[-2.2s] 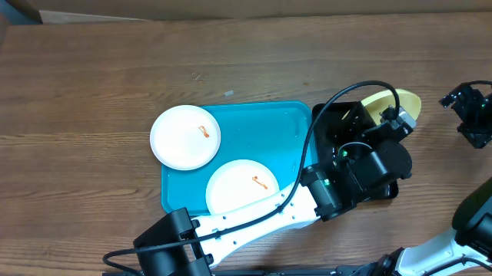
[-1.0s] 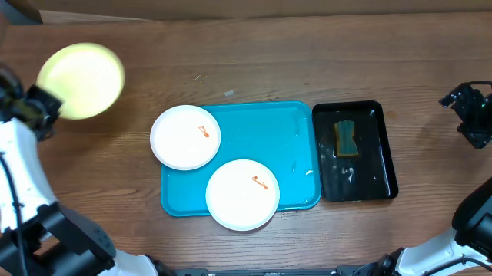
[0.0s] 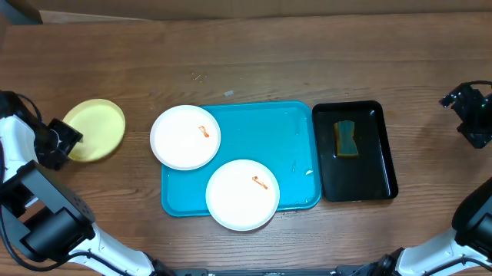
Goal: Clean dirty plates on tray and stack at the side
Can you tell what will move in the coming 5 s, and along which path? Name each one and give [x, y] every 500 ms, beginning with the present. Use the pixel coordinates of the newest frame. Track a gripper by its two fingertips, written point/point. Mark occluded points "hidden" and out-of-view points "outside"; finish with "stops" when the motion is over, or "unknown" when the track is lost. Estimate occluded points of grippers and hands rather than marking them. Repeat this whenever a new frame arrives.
white plate: [242, 195] [242, 195] [242, 195] [242, 195] [242, 195] [247, 192] [256, 179] [263, 160] [268, 147] stops
robot's left gripper: [70, 159]/[82, 141] [93, 132]/[109, 116] [173, 161]/[195, 156] [192, 193]/[206, 189] [198, 202]/[209, 198] [213, 199]/[214, 199] [220, 182]/[220, 182] [226, 160]/[226, 160] [228, 141]/[235, 140] [233, 156]/[246, 155] [232, 159]/[243, 157]

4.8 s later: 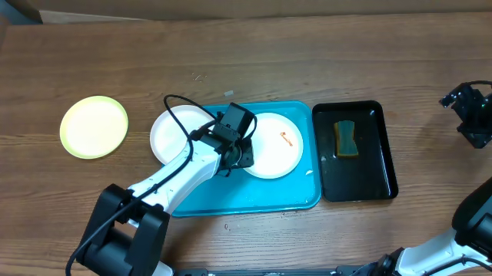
green and yellow sponge: [346, 139] [346, 139] [346, 139] [346, 139] [346, 139] [346, 148] [351, 150] stops
robot's right gripper: [441, 102]/[463, 131] [441, 102]/[463, 131] [443, 96]/[465, 126] [391, 97]/[409, 121] [343, 129]/[370, 135] [347, 157]/[352, 158] [335, 140]/[366, 144] [342, 141]/[354, 142] [337, 142]/[362, 146] [337, 145]/[363, 149] [342, 146]/[363, 148]

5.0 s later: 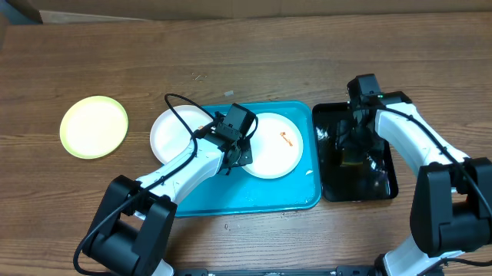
green and yellow sponge: [351, 149] [352, 155] [353, 154] [353, 153] [354, 150] [355, 147] [357, 143] [357, 141] [357, 140] [354, 145] [327, 126]
robot's right gripper: [342, 146]/[363, 148] [342, 157]/[363, 159] [342, 139]/[357, 141] [338, 141]/[365, 144] [344, 148]/[358, 150] [350, 149]/[351, 149] [356, 150]/[356, 150] [358, 139]/[358, 139] [357, 137]/[357, 137] [353, 140]/[353, 140] [323, 121]/[323, 121]

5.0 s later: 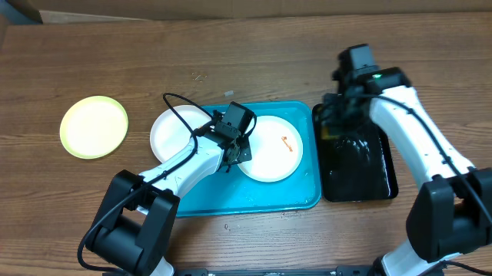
green and yellow sponge: [331, 125] [289, 135] [289, 141] [283, 146] [292, 139] [322, 134] [348, 142] [354, 146] stops
robot's right gripper: [327, 120]/[327, 120] [291, 127]/[291, 127] [294, 136]/[294, 136] [281, 143]/[281, 143] [277, 141]/[277, 141] [351, 128]/[351, 128] [348, 140]/[359, 141] [345, 146]/[365, 148] [340, 149]/[370, 152] [337, 138]/[368, 142] [339, 131]/[371, 135]

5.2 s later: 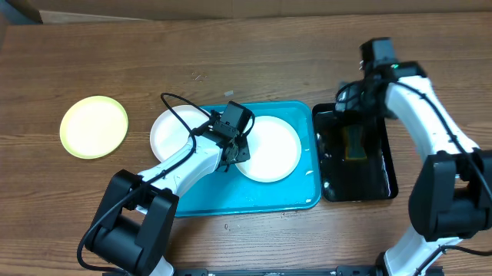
white plate: [267, 149] [270, 147] [268, 137] [287, 118] [316, 113] [339, 119] [359, 126] [305, 107] [175, 94] [85, 108] [91, 124]
robot's left gripper: [227, 153]/[238, 151] [235, 152]/[235, 152] [232, 131]/[232, 131] [243, 101]/[243, 101] [305, 107]/[305, 108] [344, 113]/[345, 113] [339, 114]/[339, 114] [286, 106]/[287, 106] [141, 99]/[141, 99] [52, 135]/[52, 135] [54, 151]/[65, 132]
robot's right gripper: [345, 103]/[382, 110] [394, 99]/[427, 118] stops

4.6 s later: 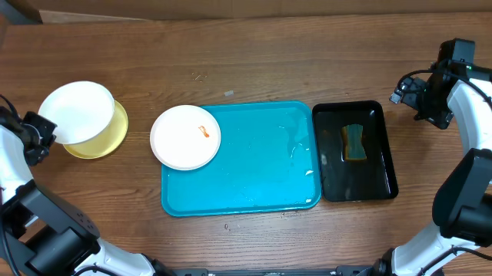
white plate: [76, 113] [95, 126] stops
pinkish white plate: [185, 137] [185, 137] [185, 137] [185, 137] [185, 137] [190, 136] [222, 141] [231, 143] stops
robot's left gripper: [52, 138]/[52, 137] [58, 148]/[70, 128] [126, 134]/[137, 124] [145, 131]/[159, 125] [144, 140]/[158, 134] [154, 145]/[156, 144] [183, 147]/[183, 147] [216, 152]/[224, 152] [182, 138]/[200, 137] [192, 144]/[206, 143] [201, 150]/[206, 149]

